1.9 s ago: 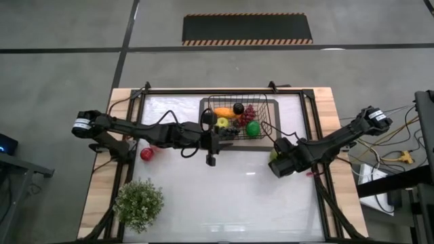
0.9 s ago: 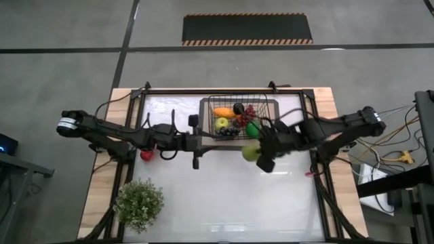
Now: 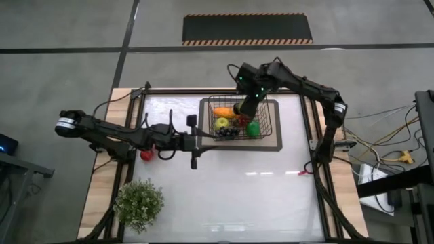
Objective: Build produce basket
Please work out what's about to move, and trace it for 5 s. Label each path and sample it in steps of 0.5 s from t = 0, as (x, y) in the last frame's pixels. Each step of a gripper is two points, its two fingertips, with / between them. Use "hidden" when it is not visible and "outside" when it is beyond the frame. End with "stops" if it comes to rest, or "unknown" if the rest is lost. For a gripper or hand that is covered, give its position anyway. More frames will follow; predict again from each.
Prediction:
green pear: (248, 108) (256, 104) stops
robot's left gripper: (219, 138)/(219, 145) (214, 136)/(214, 144) (214, 136)/(214, 144) (214, 136)/(214, 144) (213, 133)/(214, 141) (205, 132)/(207, 138) (172, 130)/(177, 133) (164, 138)/(169, 140) (150, 142)/(161, 145) stops
robot's right gripper: (248, 104)/(250, 100) (257, 99)/(259, 96) (255, 98)/(257, 95) (254, 99)/(258, 94) (258, 99)/(261, 94) (258, 117)/(260, 110) (260, 143)/(260, 135) (254, 152)/(253, 145) stops

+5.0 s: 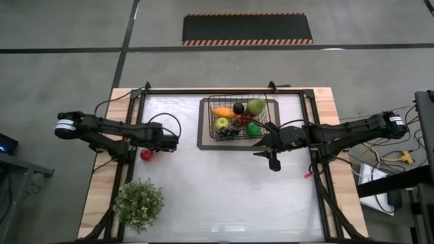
pink peach: (156, 144) (156, 144) hidden hidden (230, 144) (229, 130) (228, 108) (228, 110) (228, 111) (231, 113) (233, 115)
robot's left gripper: (150, 142)/(163, 144) (152, 141)/(164, 143) (155, 141)/(164, 143) (178, 136)/(185, 143) (214, 137)/(216, 148) (228, 121)/(227, 130) (224, 102)/(224, 112) (222, 104)/(221, 113) (222, 103)/(222, 113) (222, 102)/(221, 113) (227, 107)/(226, 119)
robot's right gripper: (253, 154)/(252, 147) (253, 154)/(252, 147) (253, 153)/(252, 147) (254, 154)/(253, 148) (259, 153)/(258, 146) (267, 150)/(266, 143) stops

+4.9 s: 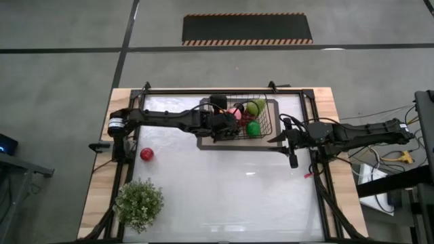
red apple: (147, 155) (147, 155) (147, 155) (147, 155) (147, 155) (147, 155) (147, 155) (146, 154) (146, 154) hidden (215, 138)
robot's left gripper: (226, 105)/(225, 117) (228, 126)/(229, 139) (188, 136)/(194, 147) (148, 148)/(159, 155) (144, 151)/(154, 157) (139, 151)/(149, 158) (142, 152)/(151, 159) (142, 152)/(152, 159) (143, 152)/(151, 157) (155, 150)/(162, 154) (198, 135)/(204, 141)

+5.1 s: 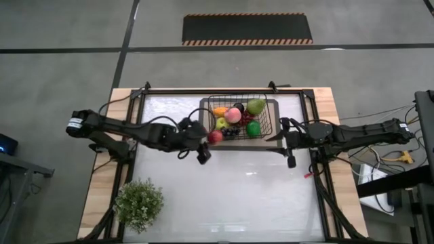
red apple: (215, 138) (230, 142) (233, 143) hidden hidden hidden (305, 159) hidden (304, 158) stops
robot's left gripper: (207, 135)/(211, 141) (225, 139)/(228, 148) (226, 139)/(229, 148) (225, 141)/(227, 150) (222, 158)/(223, 167) (225, 155)/(226, 164) stops
robot's right gripper: (266, 149)/(265, 141) (258, 150)/(257, 135) (245, 149)/(245, 133) (235, 148)/(236, 133) (260, 158)/(263, 148) (286, 155)/(293, 149) (291, 163)/(298, 154) (297, 164)/(300, 153) (300, 164)/(306, 150) (298, 164)/(307, 151) (297, 162)/(305, 151)

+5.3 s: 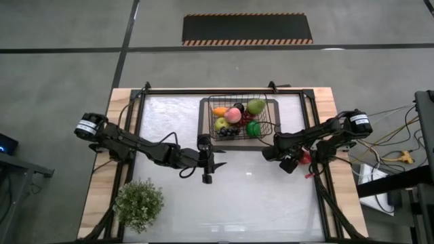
red apple: (304, 157) (303, 156) (296, 156) (258, 165) (241, 174) (236, 180) (235, 181) (235, 182) (235, 179) (233, 172) (233, 163)
robot's left gripper: (226, 153)/(226, 162) (226, 153)/(226, 162) (225, 153)/(226, 163) (226, 155)/(226, 165) (229, 165)/(227, 180) (237, 175)/(232, 191) (240, 174)/(234, 190) (240, 177)/(235, 189) (240, 175)/(236, 187) (235, 166)/(233, 179) (236, 157)/(234, 167)
robot's right gripper: (297, 163)/(305, 152) (297, 164)/(305, 154) (292, 163)/(298, 155) (255, 169)/(259, 161) (242, 177)/(244, 170) (239, 183)/(239, 175) (239, 184)/(238, 176) (239, 185)/(237, 177) (241, 183)/(238, 169) (246, 167)/(244, 149) (242, 177)/(240, 159)

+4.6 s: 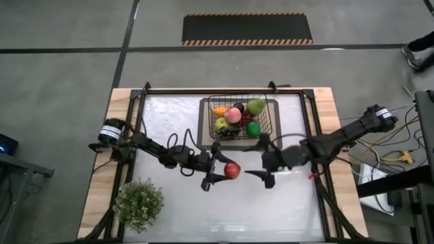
red apple: (232, 170) (233, 161) (233, 161) (233, 162) (234, 162) (240, 153) (251, 131) (256, 120) stops
robot's left gripper: (236, 164)/(233, 177) (236, 156)/(234, 166) (237, 156)/(234, 167) (237, 156)/(234, 167) (237, 156)/(234, 168) (237, 155)/(235, 170) (231, 143)/(230, 160) (224, 134)/(225, 152) (224, 134)/(224, 152) (223, 134)/(224, 152) (196, 145)/(194, 161)
robot's right gripper: (245, 170)/(243, 151) (241, 175)/(240, 157) (236, 171)/(236, 155) (236, 170)/(236, 157) (236, 170)/(236, 157) (239, 163)/(241, 149) (250, 134)/(256, 123) (253, 120)/(260, 113) (252, 125)/(260, 117) (256, 123)/(264, 114) (255, 143)/(256, 131)

